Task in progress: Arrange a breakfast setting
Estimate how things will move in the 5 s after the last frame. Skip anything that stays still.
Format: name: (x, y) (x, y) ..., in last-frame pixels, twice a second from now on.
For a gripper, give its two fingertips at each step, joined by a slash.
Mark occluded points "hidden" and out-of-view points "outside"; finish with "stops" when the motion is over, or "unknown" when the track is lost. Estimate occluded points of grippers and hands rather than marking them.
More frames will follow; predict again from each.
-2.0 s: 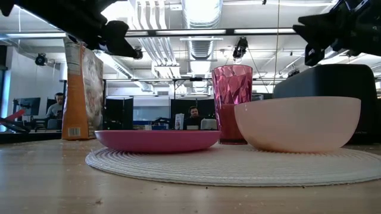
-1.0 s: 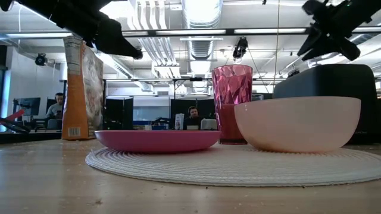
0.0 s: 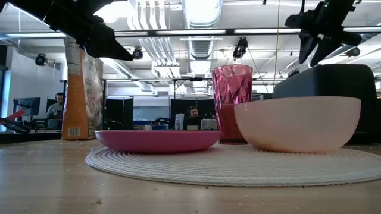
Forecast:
brown bagel: hidden hidden hidden hidden hidden hidden (307, 64) (285, 44) (242, 37) (207, 37) (186, 52)
robot's right gripper: (302, 59)/(311, 62) (303, 68)/(311, 68) (304, 70)/(311, 70) (308, 72)/(314, 72) (309, 75)/(312, 74) (310, 70)/(313, 70) (301, 52)/(303, 52) (282, 30)/(284, 31) (237, 5)/(237, 9) (206, 8)/(207, 12) (192, 23)/(192, 28)

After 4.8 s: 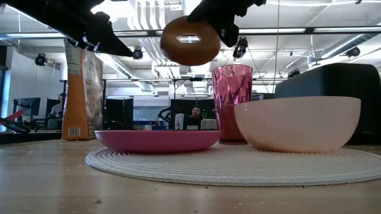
brown bagel: (190, 41) (180, 70) (173, 91) (166, 112) hidden hidden hidden hidden hidden hidden hidden
robot's left gripper: (125, 53)/(131, 54) (126, 49)/(134, 46) (130, 39)/(138, 33) (133, 29)/(141, 19) (133, 29)/(141, 19) (143, 21)/(145, 6) (143, 20)/(145, 5) (142, 16)/(143, 2) (139, 11)/outside (137, 8)/outside (137, 8)/outside
robot's right gripper: (198, 18)/(198, 22) (188, 42)/(188, 45) (183, 74)/(182, 74) (176, 68)/(175, 67) (180, 52)/(177, 55) (237, 4)/(230, 23) (334, 31)/(333, 47) outside outside outside outside

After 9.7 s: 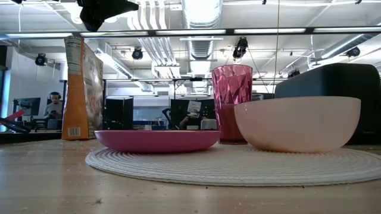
robot's right gripper: outside outside outside outside outside outside outside outside outside outside (219, 16)/(223, 22)

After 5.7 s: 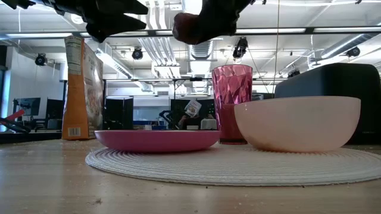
dark red apple: (190, 29) (186, 26) (185, 24) (188, 27) (189, 28) (187, 23) (182, 12) (182, 2) stops
robot's left gripper: (145, 25)/(146, 12) (156, 9)/outside (159, 12)/(171, 4) (158, 26)/(172, 23) (149, 16)/outside (162, 21)/outside (160, 16)/outside (165, 5)/outside (167, 7)/outside (177, 13)/outside (180, 10)/outside
robot's right gripper: (196, 35)/(200, 39) (197, 36)/(197, 36) (198, 35)/(197, 35) (203, 40)/(202, 40) (202, 39)/(201, 39) (203, 39)/(201, 39) (195, 23)/(192, 26) (188, 18)/(183, 21) (183, 20)/(181, 22) (184, 26)/(182, 27) (187, 30)/(186, 31)

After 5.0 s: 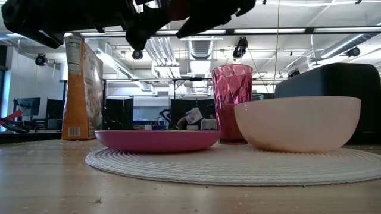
dark red apple: (181, 5) (170, 41) (177, 83) (182, 105) (186, 115) (191, 118) (194, 122) (195, 123) (196, 123) (201, 123) (200, 123)
robot's left gripper: (180, 10)/outside (170, 39)/(177, 28) (168, 91)/(180, 86) (183, 112)/(196, 111) (180, 122)/(193, 122) (188, 122)/(201, 121) (190, 131)/(204, 130) (188, 129)/(206, 127) (183, 112)/(200, 109) (158, 93)/(174, 87) (153, 41)/(159, 31)
robot's right gripper: (187, 30)/(186, 31) (209, 40)/(207, 41) (218, 13)/(218, 16) (232, 8)/(232, 11) (236, 16)/(236, 18) stops

